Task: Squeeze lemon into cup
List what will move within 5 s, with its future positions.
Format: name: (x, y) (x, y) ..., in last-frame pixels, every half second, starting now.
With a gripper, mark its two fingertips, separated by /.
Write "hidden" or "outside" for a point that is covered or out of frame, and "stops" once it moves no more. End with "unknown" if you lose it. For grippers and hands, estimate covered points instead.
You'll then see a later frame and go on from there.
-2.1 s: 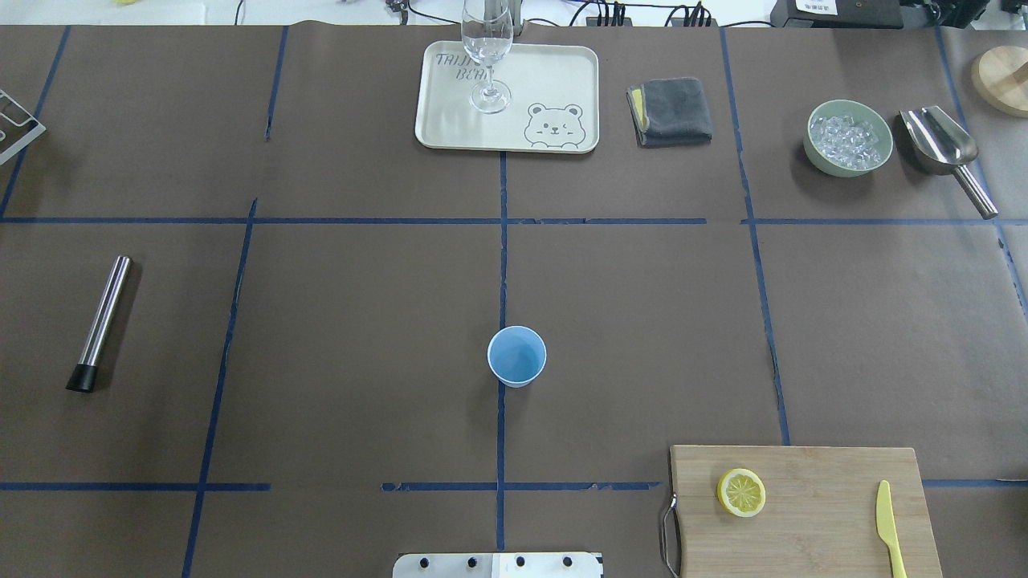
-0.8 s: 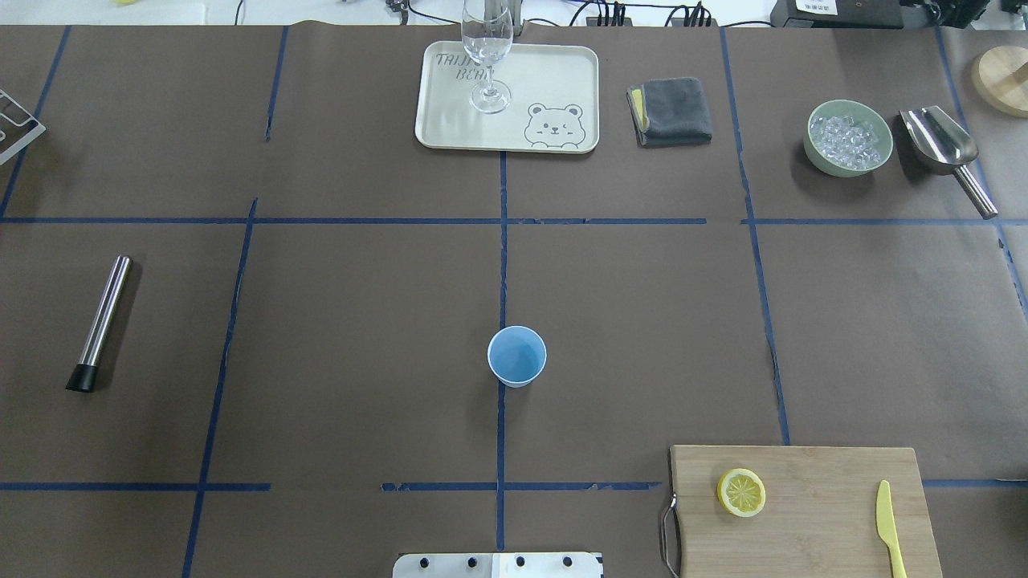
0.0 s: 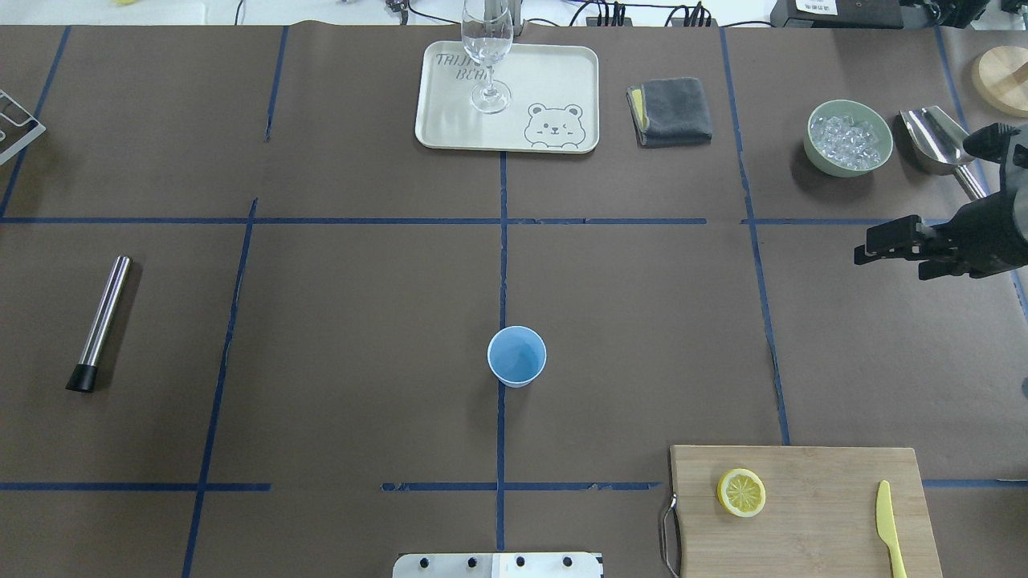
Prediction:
robot's right gripper: (857, 260)/(917, 274) (820, 321)/(884, 331) (759, 396)/(824, 404) (716, 461)/(782, 465) (702, 482)/(767, 485) (706, 490)/(771, 492) (707, 496)/(772, 497) (710, 497)/(767, 498) (716, 495)/(760, 496) stops

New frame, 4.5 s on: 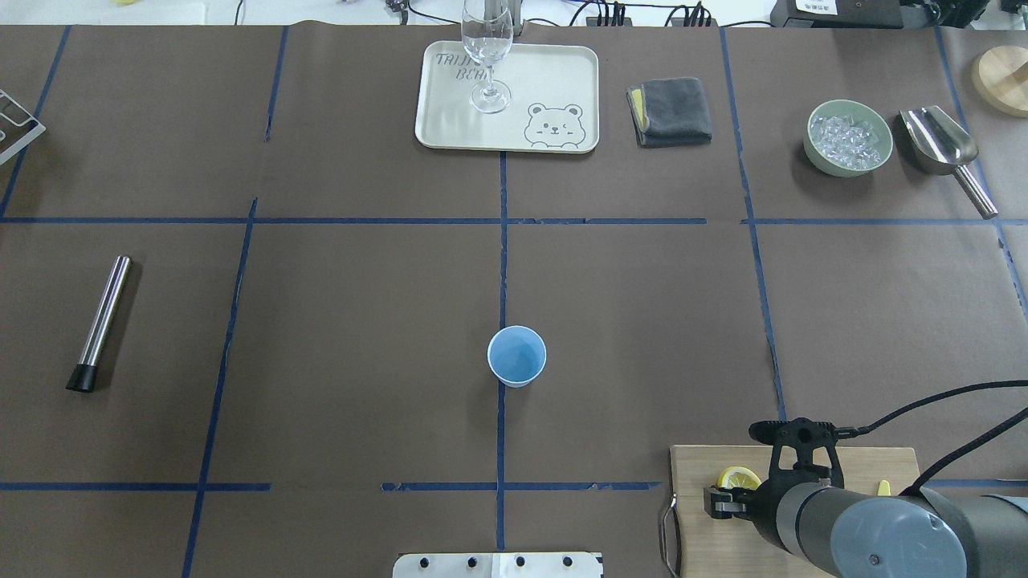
lemon slice: (739, 488) (738, 486) (737, 485) (740, 483) (731, 459) (667, 405) (565, 355) hidden hidden (514, 361) (514, 361)
robot's right gripper: (716, 495)/(759, 496) (716, 494)/(756, 495) (721, 494)/(753, 494) (725, 494)/(758, 495) (721, 467)/(754, 471) (657, 405)/(691, 411) (535, 346)/(568, 354) (497, 337)/(530, 345) (496, 340)/(531, 348) (482, 336)/(547, 351) (506, 317)/(574, 332)

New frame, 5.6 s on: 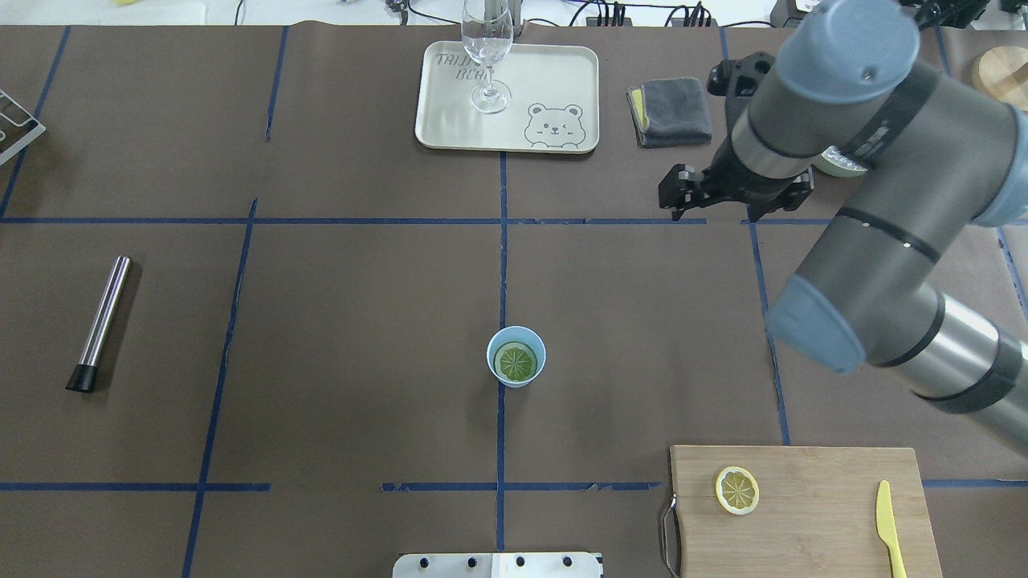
robot's left gripper: outside outside/(19, 177) (35, 237)/(93, 242) (60, 261)/(116, 262) (82, 280)/(137, 282) (74, 286)/(129, 290) (72, 288)/(126, 293) (79, 290)/(126, 294) (101, 296)/(116, 297) (98, 296)/(121, 298) (89, 296)/(133, 299)
robot's right gripper: (675, 217)/(745, 219) (863, 164)/(934, 160) (1026, 156)/outside outside stops

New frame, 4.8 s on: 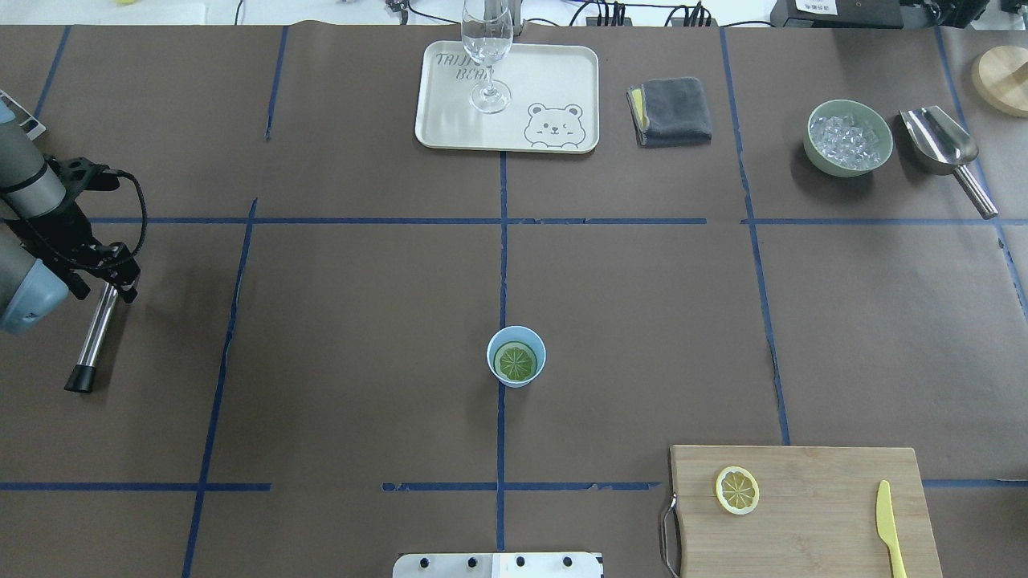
steel muddler with black tip: (98, 324) (98, 324) (101, 311) (100, 280) (179, 148) (342, 144) (461, 205) (488, 254) (497, 281) (504, 305) (508, 312)
robot's left gripper: (88, 294)/(131, 298) (93, 299)/(133, 302) (107, 296)/(123, 298) (105, 217)/(123, 223) (191, 107)/(212, 115) (336, 109)/(357, 117) (454, 184)/(475, 191) (485, 248)/(505, 255) (495, 280)/(515, 289) (497, 293)/(516, 302) (494, 301)/(512, 309)

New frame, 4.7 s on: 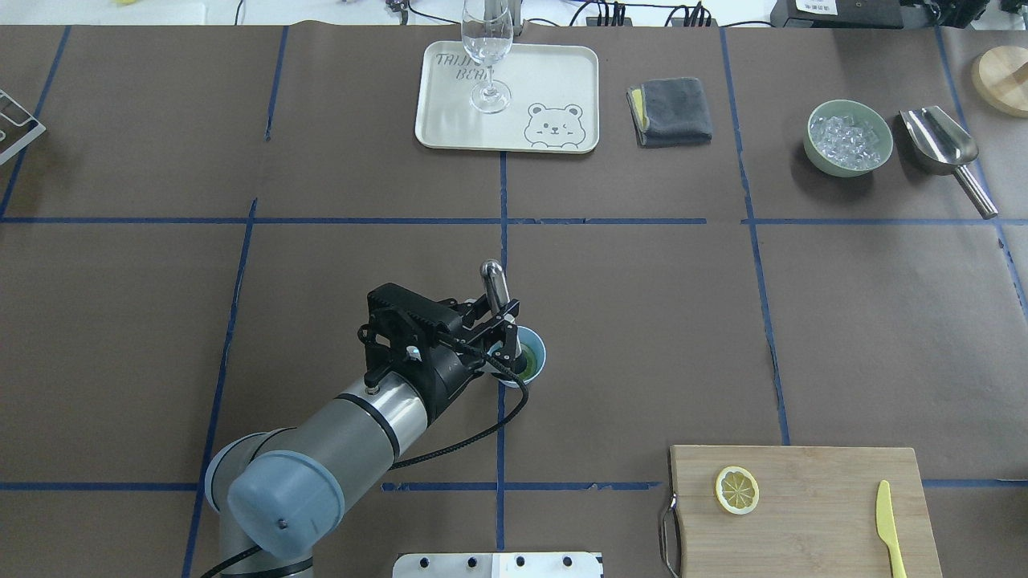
steel muddler with black tip: (506, 313) (508, 311) (511, 308) (478, 296) (348, 254) (217, 212) (107, 186) (74, 211) (72, 246) (88, 292) (93, 303)
robot's left gripper: (495, 296)/(514, 305) (495, 302)/(513, 310) (502, 298)/(521, 307) (493, 235)/(512, 246) (366, 183)/(382, 195) (198, 167)/(212, 175) (103, 162)/(121, 168) (69, 191)/(91, 194) (60, 229)/(81, 230) (86, 271)/(106, 272) (88, 281)/(108, 282)

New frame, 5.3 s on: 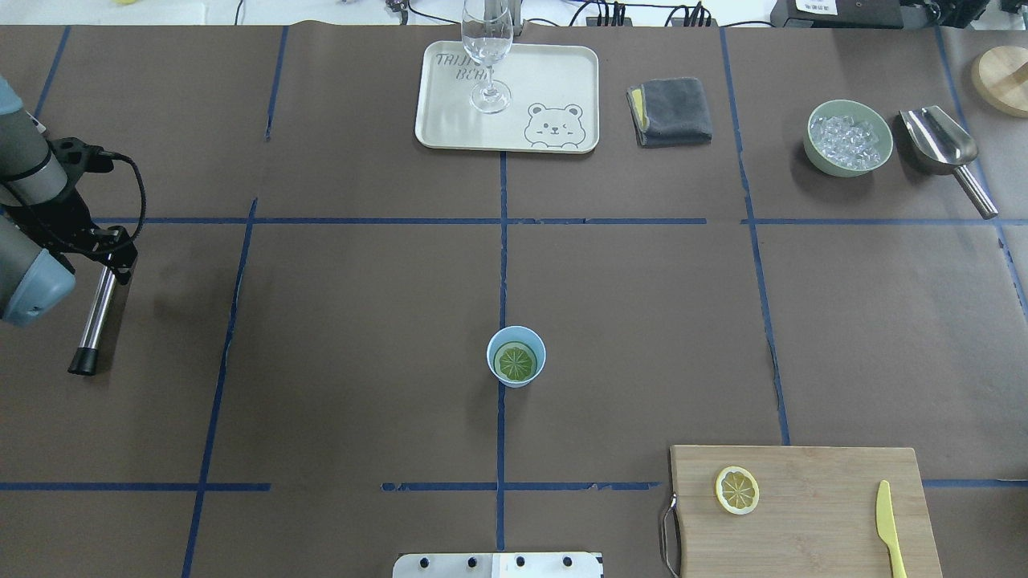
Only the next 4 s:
robot's left gripper: (74, 272)/(128, 277) (74, 191)/(136, 198) outside outside outside stops

